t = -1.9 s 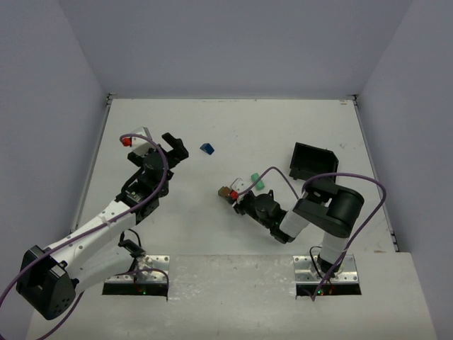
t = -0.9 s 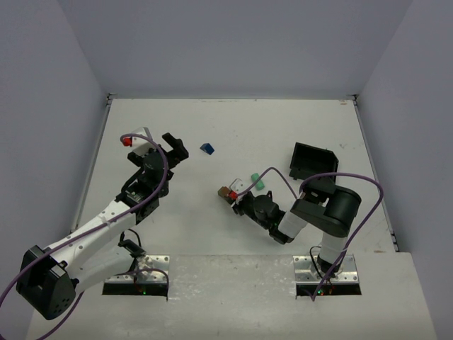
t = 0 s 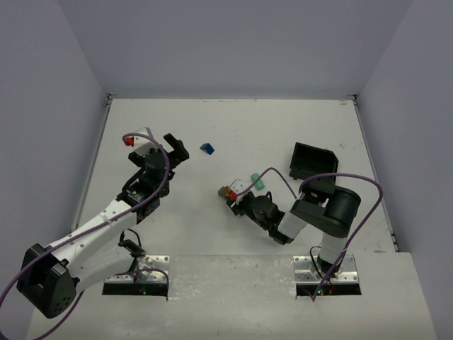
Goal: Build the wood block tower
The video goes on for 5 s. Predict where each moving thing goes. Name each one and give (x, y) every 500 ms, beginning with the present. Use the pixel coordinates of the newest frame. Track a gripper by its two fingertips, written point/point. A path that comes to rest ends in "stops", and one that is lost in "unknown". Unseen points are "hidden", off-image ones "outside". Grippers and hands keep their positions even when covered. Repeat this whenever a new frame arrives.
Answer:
green cylinder block: (258, 181) (258, 181) (258, 181) (258, 181) (258, 181) hidden (258, 181) (258, 181) (258, 181) hidden (244, 173)
robot's left gripper: (156, 151)/(180, 141) (156, 151)/(180, 142) (157, 152)/(181, 142) (158, 152)/(181, 143) (158, 152)/(182, 143) (159, 152)/(183, 144) (161, 152)/(186, 145) (162, 152)/(186, 145) (162, 152)/(187, 145) (163, 152)/(187, 145) (202, 154)/(223, 157)
robot's right gripper: (226, 197)/(233, 190) (226, 199)/(233, 191) (225, 197)/(231, 190) (224, 196)/(230, 190) (217, 196)/(235, 180) (225, 164)/(249, 155) (250, 178)/(272, 172) (248, 179)/(264, 174) (249, 182)/(262, 177) (258, 188)/(263, 186) (247, 182)/(250, 179)

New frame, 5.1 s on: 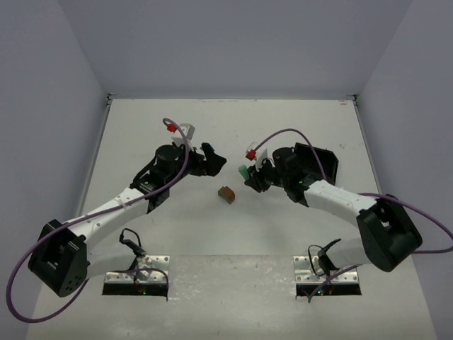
green cylinder block: (244, 173) (237, 169) (238, 170) (237, 174) (230, 180) hidden hidden hidden hidden hidden hidden
robot's left gripper: (206, 155)/(225, 159) (230, 165)/(243, 173) (234, 166)/(238, 168) (235, 162)/(239, 164) (228, 171)/(232, 173) (227, 179)/(232, 182) (227, 177)/(232, 179) (225, 181)/(230, 183) stops
robot's right gripper: (245, 181)/(249, 178) (235, 178)/(238, 173) (235, 179)/(237, 174) (235, 186)/(248, 167) (265, 175)/(288, 171) (269, 176)/(292, 173) stops

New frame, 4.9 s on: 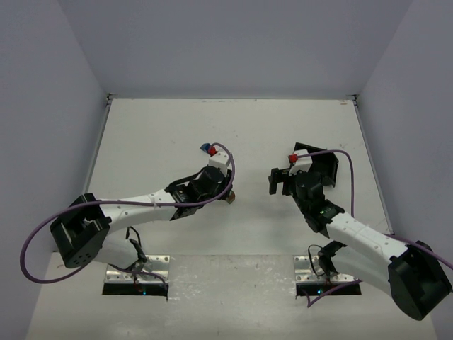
robot's left gripper: (226, 182)/(231, 184) (226, 182)/(231, 184) (227, 181)/(232, 184) (226, 181)/(231, 183) (224, 182)/(234, 186) (216, 180)/(238, 190) (219, 171)/(241, 181) (186, 142)/(209, 132) (192, 142)/(209, 126) (199, 148)/(215, 132) (201, 151)/(211, 141)

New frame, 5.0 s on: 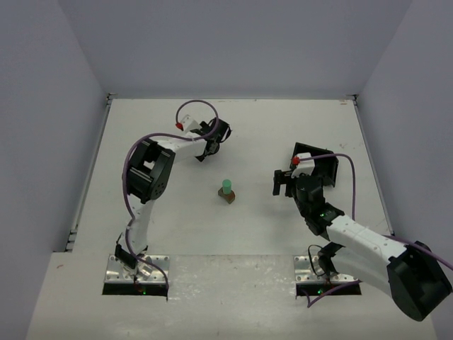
robot's left gripper: (200, 151)/(211, 140) (204, 147)/(209, 141) (204, 148)/(209, 143) (199, 149)/(204, 145) (212, 156)/(217, 152) (216, 166)/(221, 162) (218, 176)/(223, 171) (221, 178)/(226, 173) stops

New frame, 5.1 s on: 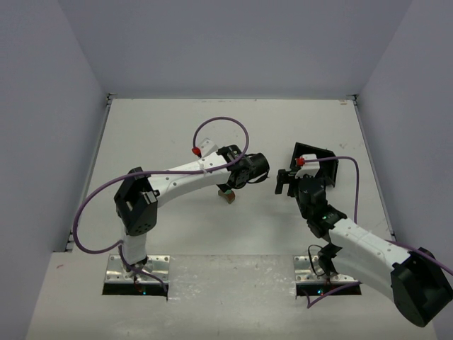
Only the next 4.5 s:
robot's left gripper: (223, 181)/(227, 176) (223, 181)/(228, 177) (223, 181)/(228, 177) (223, 181)/(228, 177) (222, 183)/(228, 177) (221, 184)/(229, 176) (217, 185)/(236, 169) (223, 169)/(250, 162) (186, 131)/(212, 124) (147, 149)/(169, 137)
robot's right gripper: (278, 175)/(302, 175) (279, 175)/(303, 175) (279, 175)/(303, 175) (279, 175)/(303, 175) (281, 175)/(305, 176) (281, 175)/(305, 176) (281, 175)/(305, 176) (279, 176)/(303, 176) (279, 177)/(303, 179) (294, 169)/(318, 178)

